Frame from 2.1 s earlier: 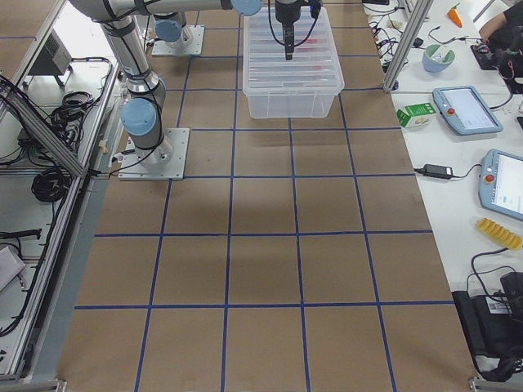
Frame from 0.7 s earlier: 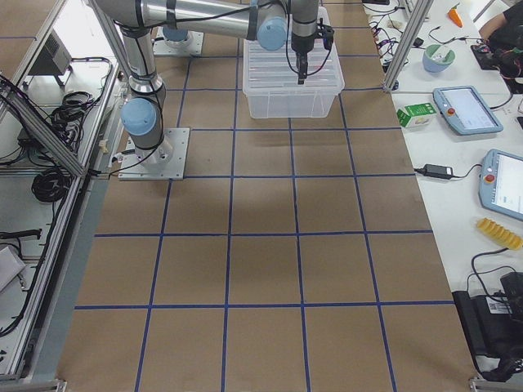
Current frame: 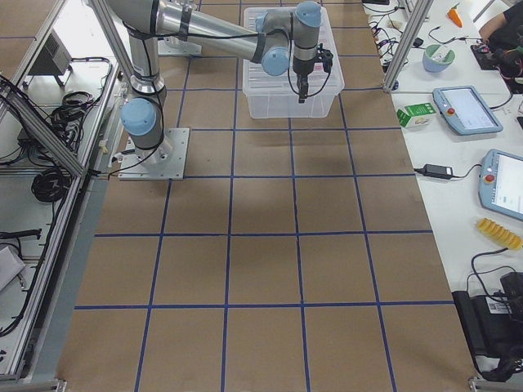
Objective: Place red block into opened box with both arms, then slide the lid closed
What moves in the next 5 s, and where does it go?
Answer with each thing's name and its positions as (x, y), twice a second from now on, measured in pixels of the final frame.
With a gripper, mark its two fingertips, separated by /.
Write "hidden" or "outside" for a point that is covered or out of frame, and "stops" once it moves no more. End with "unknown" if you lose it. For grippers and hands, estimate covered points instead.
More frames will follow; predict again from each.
clear plastic lid: (291, 49) (292, 60) (294, 71) (294, 77) stops
robot's left gripper: outside outside/(282, 5) (278, 6)/(279, 12) (277, 10)/(278, 16) (276, 17)/(276, 24) (278, 19)/(278, 21) outside outside (279, 16)/(279, 19) (273, 34)/(274, 37) (272, 42)/(273, 45)
robot's right gripper: (300, 86)/(301, 102) (302, 104)/(305, 120) (305, 121)/(308, 138) (305, 128)/(308, 146) (306, 125)/(309, 143) (305, 84)/(308, 102) (296, 46)/(297, 62) (292, 42)/(293, 57) stops

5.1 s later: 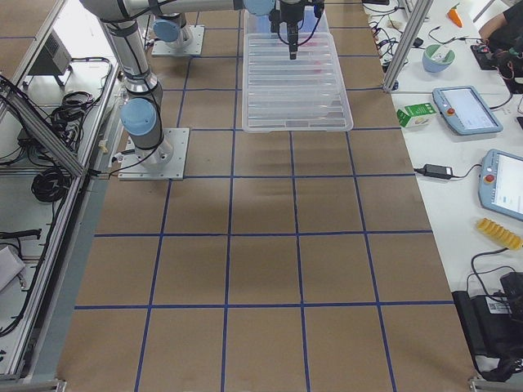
clear plastic lid: (294, 79) (294, 79) (294, 79) (294, 79) (294, 79) (294, 79) (294, 77) (293, 68) (293, 60) stops
robot's left gripper: (272, 42)/(273, 46) (272, 45)/(272, 49) (270, 46)/(271, 51) (282, 23)/(284, 33) outside outside stops
robot's right gripper: (292, 44)/(293, 59) (292, 44)/(293, 59) (292, 44)/(293, 59) (299, 60)/(303, 76) (298, 107)/(303, 127) (287, 139)/(290, 158) (288, 135)/(291, 155) (289, 123)/(291, 142) (288, 108)/(289, 125) (284, 97)/(286, 114) (284, 94)/(287, 111)

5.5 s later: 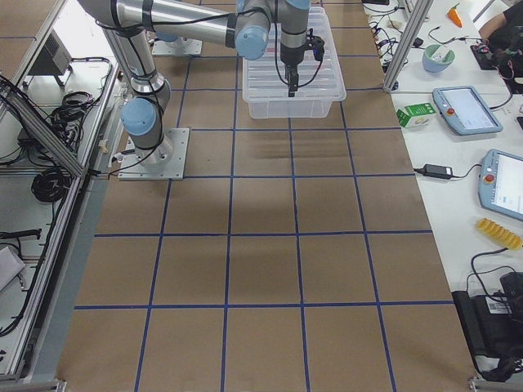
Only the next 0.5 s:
robot's right gripper: (288, 79)/(291, 96) (288, 47)/(290, 64)

